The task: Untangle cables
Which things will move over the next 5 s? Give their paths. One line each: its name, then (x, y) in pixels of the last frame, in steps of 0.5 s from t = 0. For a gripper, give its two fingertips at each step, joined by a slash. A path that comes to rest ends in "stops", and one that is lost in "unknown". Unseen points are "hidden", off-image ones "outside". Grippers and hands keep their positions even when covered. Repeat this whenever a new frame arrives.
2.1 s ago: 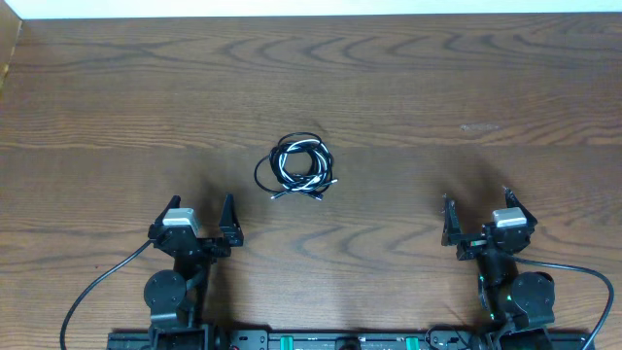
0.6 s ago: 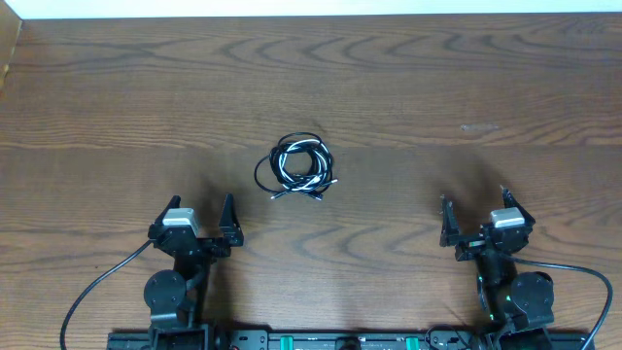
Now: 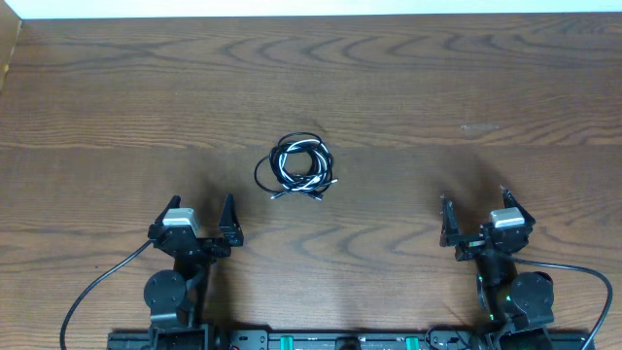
robot's left gripper: (182, 199)/(232, 201) (182, 199)/(232, 201) (182, 199)/(232, 201) (182, 199)/(232, 201) (182, 199)/(232, 201) (182, 199)/(232, 201) (180, 196)/(231, 198) (147, 190)/(212, 196) (123, 216)/(199, 224) (120, 216)/(196, 227) (136, 201)/(204, 215)

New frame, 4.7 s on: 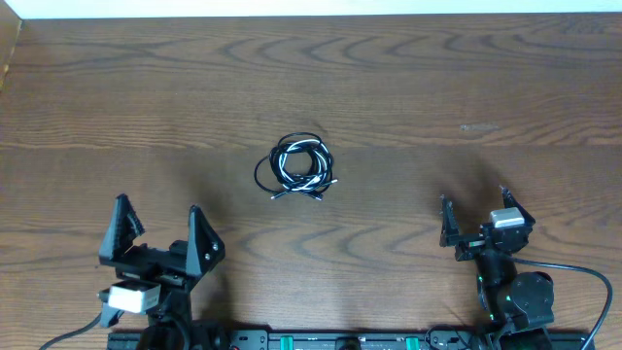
robot's left gripper: (128, 207)/(199, 221) (135, 201)/(204, 215) (135, 201)/(204, 215) (136, 201)/(204, 215) (136, 200)/(204, 214) (150, 187)/(210, 199) (139, 163)/(205, 166) (203, 132)/(246, 125) (238, 151)/(241, 150) (245, 161)/(259, 158) (264, 164)/(278, 163)

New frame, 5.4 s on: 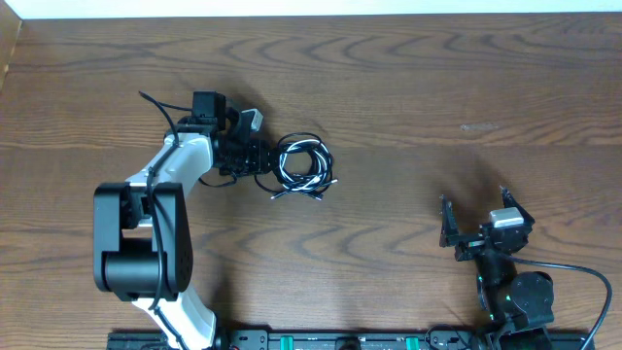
black cable: (297, 165) (296, 169) (298, 172) (303, 174) stops
robot's left gripper: (265, 162)/(279, 161) (276, 160)/(277, 160) (272, 157)/(274, 157) (285, 157)/(286, 157) stops
robot's right gripper: (445, 201)/(499, 192) (444, 201)/(498, 192) (426, 209)/(475, 190) (442, 176)/(499, 158) (392, 139)/(421, 126) (370, 143)/(389, 147) (327, 143)/(354, 165) (317, 149)/(324, 158) (312, 155)/(318, 161) (330, 120)/(351, 131) (315, 177)/(336, 165)

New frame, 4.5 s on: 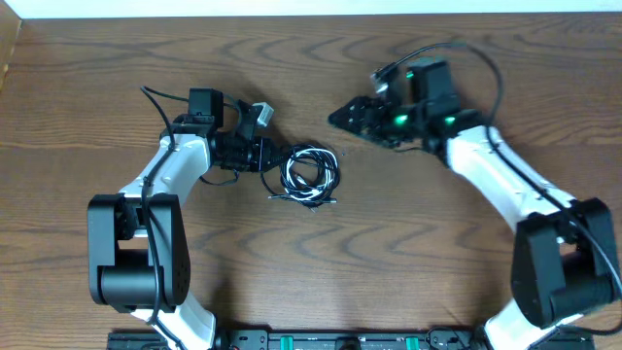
black cable: (305, 175) (306, 175) (307, 174) (309, 172) (316, 167) (302, 165) (289, 154) (294, 155) (306, 171) (312, 189) (300, 191)
white cable: (309, 175) (309, 175) (308, 174) (310, 173) (315, 167) (305, 164) (290, 154) (294, 157) (307, 174) (316, 187) (305, 183)
robot's left gripper: (286, 157)/(287, 157) (286, 157)/(287, 157) (286, 157)/(287, 157) (285, 157)/(287, 157) (293, 156)/(294, 156) (296, 145)/(297, 145) (295, 136)/(296, 136) (289, 135)/(290, 135) (318, 171)/(319, 172) (322, 208)/(325, 210) (306, 213)/(324, 220)
robot's right gripper: (330, 120)/(351, 131) (315, 177)/(336, 165) (308, 166)/(319, 156) (319, 137)/(319, 137) (322, 145)/(322, 145) (315, 152)/(315, 152) (294, 153)/(297, 151) (315, 144)/(338, 137) (357, 129)/(378, 133) (362, 136)/(384, 142) (349, 146)/(371, 149)

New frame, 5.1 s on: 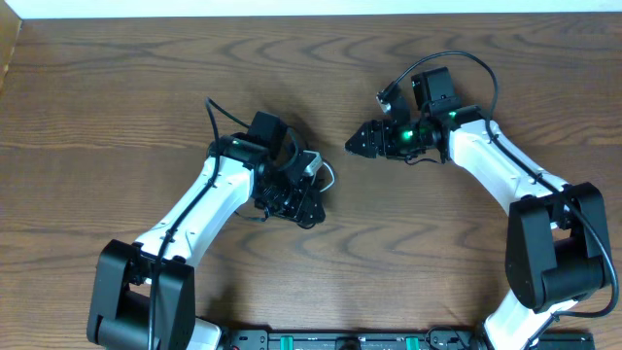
black cable: (300, 191) (299, 192) (304, 196) (314, 195) (317, 195) (317, 196) (322, 184) (326, 185) (330, 187) stops
white cable: (306, 183) (305, 185) (311, 189) (317, 190) (319, 191) (319, 191) (322, 181) (326, 181) stops
robot's left gripper: (305, 215)/(326, 222) (287, 167)/(310, 173) (306, 203)/(314, 204) (313, 204)/(320, 206) (297, 193)/(311, 195) (293, 195)/(310, 197) (294, 193)/(311, 195) (292, 191)/(314, 194) (313, 143)/(337, 146) (340, 160)/(361, 163) (346, 162)/(363, 164)
robot's right gripper: (348, 146)/(370, 150) (347, 145)/(371, 148) (344, 146)/(369, 148) (331, 156)/(354, 155) (325, 172)/(347, 171) (330, 176)/(336, 176) (330, 163)/(330, 163) (334, 154)/(344, 155) (352, 163)/(374, 169) (369, 174)/(385, 178) (365, 177)/(376, 180)

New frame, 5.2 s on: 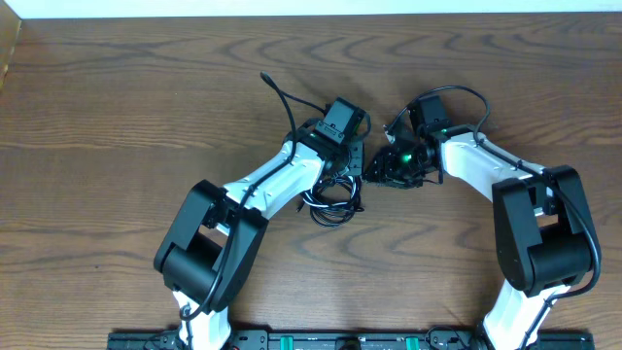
black cable: (330, 191) (328, 191) (326, 191) (323, 186) (320, 178) (323, 161) (328, 142) (327, 149) (327, 156) (330, 161) (332, 165)
white cable: (330, 183) (328, 182) (326, 182) (323, 177) (321, 171) (325, 155) (333, 136) (331, 141) (330, 150) (331, 157) (333, 157)
robot's left gripper: (347, 161)/(362, 162) (347, 164)/(359, 164) (349, 164)/(356, 164) (347, 163)/(349, 163) (348, 145)/(350, 145) (353, 139)/(355, 139) (341, 108)/(343, 108) (336, 133)/(338, 133) (335, 141)/(337, 141) (339, 133)/(341, 133) (343, 155)/(345, 155)
robot's right gripper: (364, 177)/(375, 181) (355, 181)/(367, 183) (354, 177)/(367, 180) (350, 183)/(363, 184) (335, 180)/(349, 180) (340, 178)/(354, 178) (342, 177)/(356, 177) (368, 165)/(383, 167) (381, 161)/(397, 164) stops

